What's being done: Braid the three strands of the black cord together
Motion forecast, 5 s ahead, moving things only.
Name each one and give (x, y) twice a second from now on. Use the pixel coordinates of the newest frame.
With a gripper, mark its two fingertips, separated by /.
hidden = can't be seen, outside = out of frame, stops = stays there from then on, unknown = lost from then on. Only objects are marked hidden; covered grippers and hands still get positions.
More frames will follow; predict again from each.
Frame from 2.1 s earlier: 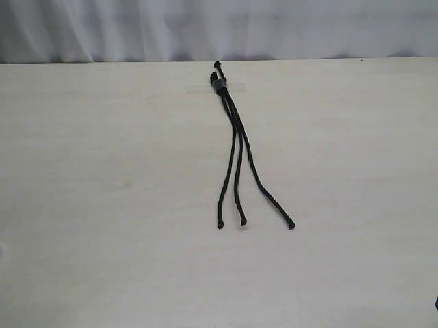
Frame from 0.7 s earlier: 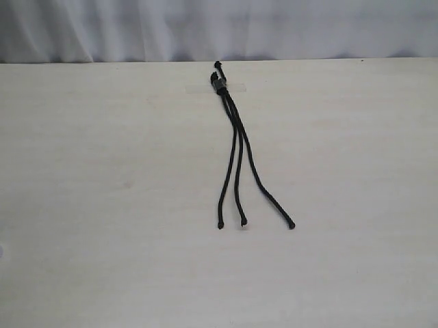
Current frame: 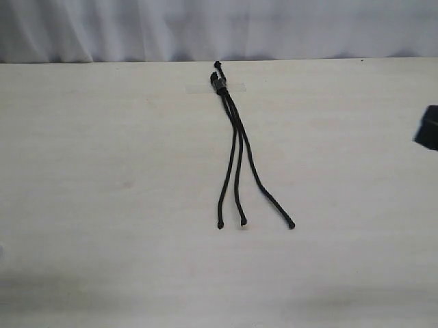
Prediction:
robot's left gripper: outside (161, 121)/(173, 127) (209, 158)/(224, 168) (218, 160)/(232, 170) (220, 153)/(238, 168) (234, 162)/(258, 183) (218, 160)/(242, 179) (207, 158)/(233, 174) (219, 169)/(245, 186) (230, 175)/(254, 196) (229, 172)/(254, 192)
robot's right gripper: (425, 115)/(429, 115) (300, 115)/(303, 115) (294, 124)/(321, 117) (305, 122)/(332, 117) stops

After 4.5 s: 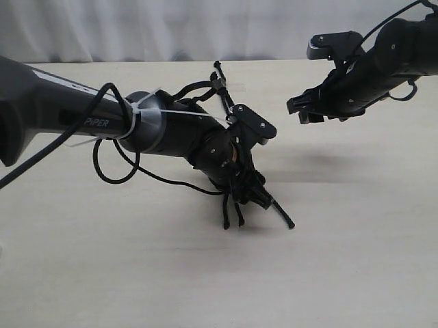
black three-strand cord: (240, 154) (240, 154) (241, 155) (241, 155) (240, 155) (240, 155) (240, 155) (237, 153) (226, 146) (215, 146) (214, 148)
robot's left gripper: (230, 175)/(254, 196) (229, 172)/(254, 192) (232, 180)/(256, 198) (239, 188)/(246, 193) (216, 151)/(222, 154) (235, 173)/(252, 185) (235, 180)/(253, 191) (242, 186)/(244, 187) (189, 126)/(190, 126) (138, 154)/(139, 154) (131, 156)/(146, 164)

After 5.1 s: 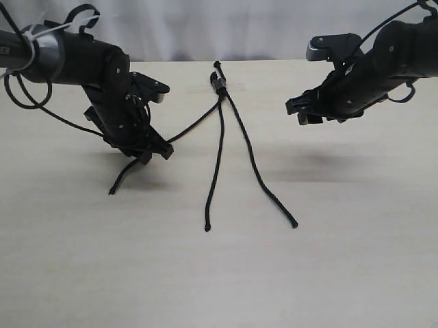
black three-strand cord: (214, 148) (214, 148) (214, 148) (214, 148) (215, 148) (215, 148) (215, 147) (218, 141) (214, 141) (204, 144) (209, 140)
robot's left gripper: (131, 153)/(147, 161) (136, 79)/(137, 79) (94, 60)/(94, 60) (103, 48)/(103, 48) stops
robot's right gripper: (302, 121)/(329, 117) (252, 139)/(277, 131) (194, 190)/(218, 176) (210, 196)/(218, 191) (225, 147)/(227, 146) (218, 170)/(233, 162) (206, 204)/(220, 194) (229, 160)/(232, 158) (282, 174)/(285, 172) (219, 186)/(220, 184) (285, 132)/(287, 131)

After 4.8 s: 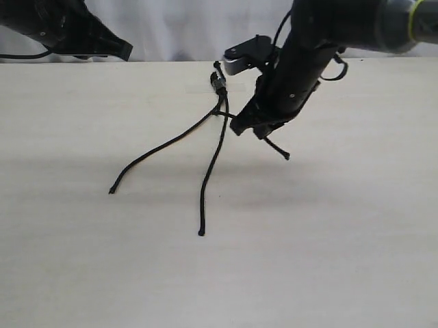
black three-strand cord: (208, 139) (210, 141) (213, 143) (215, 144) (215, 144) (215, 144) (214, 145) (209, 147) (205, 148) (204, 147) (193, 140)
robot's left gripper: (105, 49)/(105, 49) (105, 49)/(105, 49) (105, 49)/(105, 49) (131, 63)/(131, 63) (200, 151)/(212, 161) (211, 171)/(225, 185) (209, 175)/(223, 189) (215, 183)/(216, 183) (207, 180)/(220, 192) (213, 188)/(214, 190) (188, 138)/(188, 139)
robot's right gripper: (256, 138)/(259, 136) (309, 149)/(311, 149) (299, 166)/(324, 159) (305, 111)/(323, 106) (315, 90)/(317, 89) stops

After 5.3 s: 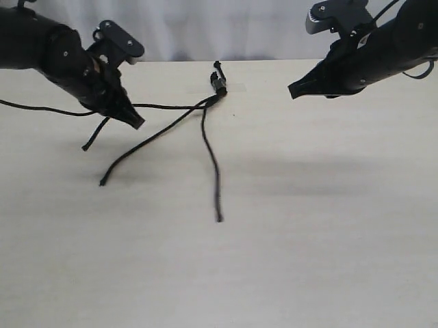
black three-strand cord: (174, 131) (153, 122) (203, 141) (203, 141) (203, 141) (203, 141) (209, 146) (216, 152) (220, 155) stops
robot's left gripper: (118, 109)/(119, 109) (111, 141)/(112, 141) (199, 138)/(199, 138) (132, 110)/(133, 110) (102, 117)/(114, 122) (97, 121)/(109, 125) (150, 189)/(150, 189) (172, 212)/(172, 213) (231, 163)/(244, 174) (222, 133)/(237, 141) (212, 144)/(228, 149)

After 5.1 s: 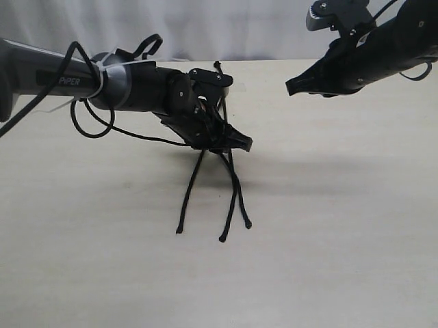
black three-strand cord: (220, 155) (219, 155) (212, 154) (207, 152) (202, 150) (202, 149) (202, 149) (202, 149) (203, 149) (199, 148) (192, 140)
robot's left gripper: (214, 144)/(229, 149) (216, 153)/(232, 158) (223, 157)/(223, 157) (196, 121)/(196, 121) (167, 148)/(167, 148) (226, 169)/(226, 169) (181, 142)/(181, 142) (200, 167)/(216, 179) (205, 180)/(221, 192) (202, 184)/(211, 190) (175, 136)/(176, 137)

